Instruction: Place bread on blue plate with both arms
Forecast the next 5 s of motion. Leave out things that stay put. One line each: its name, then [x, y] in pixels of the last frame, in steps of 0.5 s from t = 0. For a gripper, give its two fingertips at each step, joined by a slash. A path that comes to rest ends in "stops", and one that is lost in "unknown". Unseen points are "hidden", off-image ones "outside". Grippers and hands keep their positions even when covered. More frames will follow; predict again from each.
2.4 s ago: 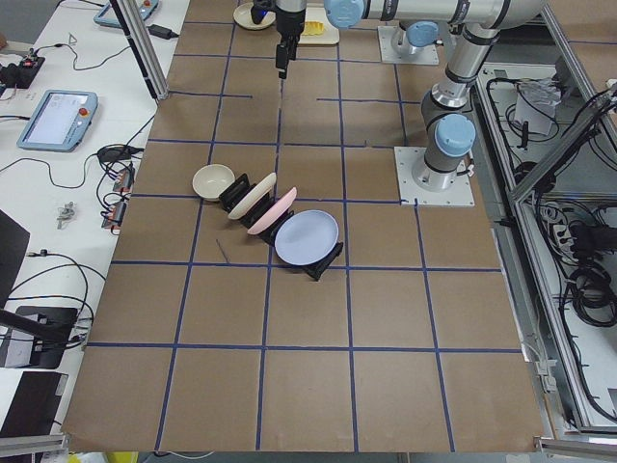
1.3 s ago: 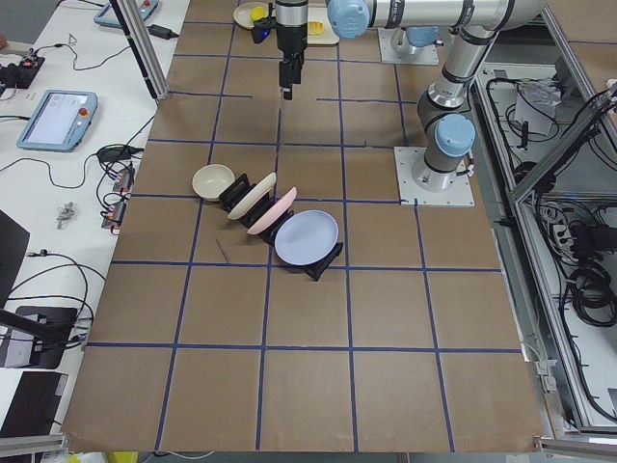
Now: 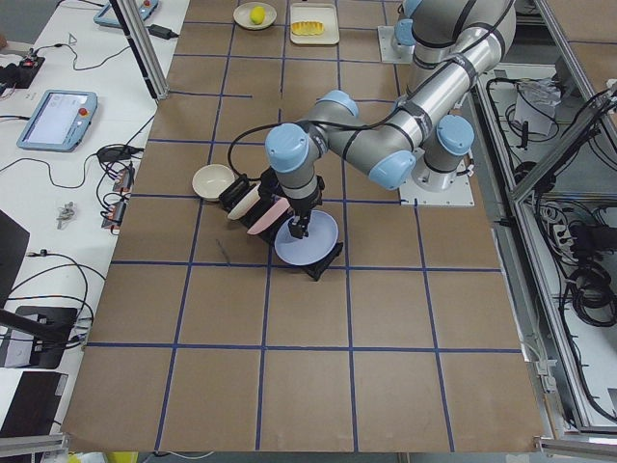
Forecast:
blue plate: [307, 237] [307, 237] [307, 237] [307, 237] [307, 237] [307, 237] [309, 231] [327, 192] [345, 154] [337, 123] [311, 97]
left gripper: [297, 237]/[302, 233] [289, 250]/[294, 246] [281, 263]/[287, 258] [273, 276]/[279, 270] [275, 281]/[281, 275] [277, 283]/[281, 278] [277, 274]/[280, 270] [299, 232]/[301, 228] [320, 190]/[322, 186] [320, 153]/[321, 149] [304, 119]/[305, 115]

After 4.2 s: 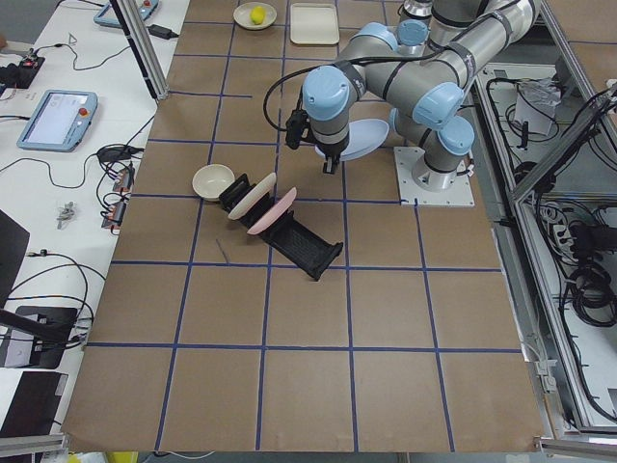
blue plate: [352, 139] [326, 113] [302, 88] [300, 98] [298, 106] stops
yellow bread: hidden hidden hidden hidden [303, 21] [302, 47] [301, 73] [301, 89] [303, 97] [301, 101] [301, 102]
left gripper: [329, 174]/[331, 170] [314, 139]/[314, 135] [299, 106]/[299, 102] [292, 111]/[292, 107] [285, 115]/[286, 111] [282, 107]/[283, 103] [279, 99]/[280, 94] [277, 95]/[278, 90] stops
right gripper: outside outside outside outside [302, 27]/[302, 21] [302, 52]/[302, 46] [302, 77]/[302, 71] [303, 93]/[302, 87] [304, 102]/[302, 96] [306, 106]/[303, 99] [302, 91]/[298, 84]

